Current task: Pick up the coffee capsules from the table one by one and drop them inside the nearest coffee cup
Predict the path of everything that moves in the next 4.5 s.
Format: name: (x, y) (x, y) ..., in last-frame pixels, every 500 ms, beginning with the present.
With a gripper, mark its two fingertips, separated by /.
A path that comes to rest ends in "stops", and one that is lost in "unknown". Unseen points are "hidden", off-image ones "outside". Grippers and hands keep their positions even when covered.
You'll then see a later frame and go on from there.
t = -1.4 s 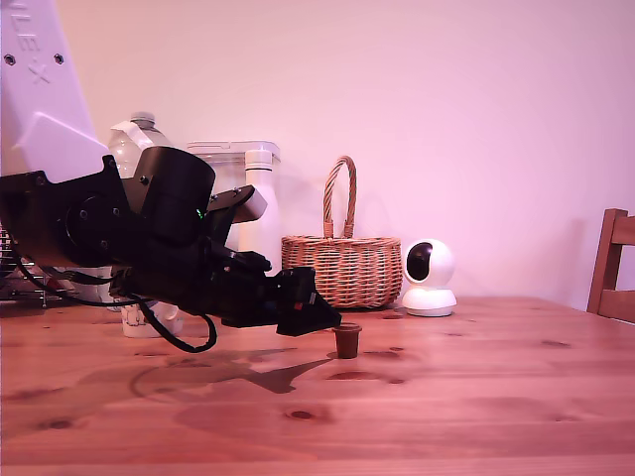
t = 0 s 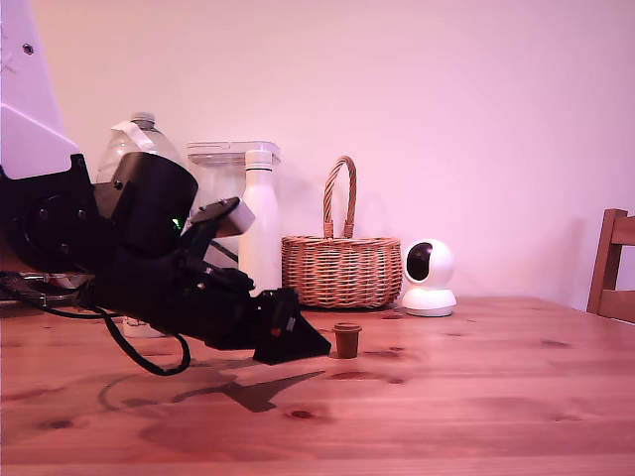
gripper: (297, 344)/(329, 349) (303, 343)/(336, 348) (325, 321)/(358, 324) (352, 347)/(387, 351) (350, 348)/(380, 352) (354, 350)/(372, 353) (357, 351)/(369, 353) (338, 320)/(351, 320) (303, 287)/(317, 287) (220, 238)/(234, 237)

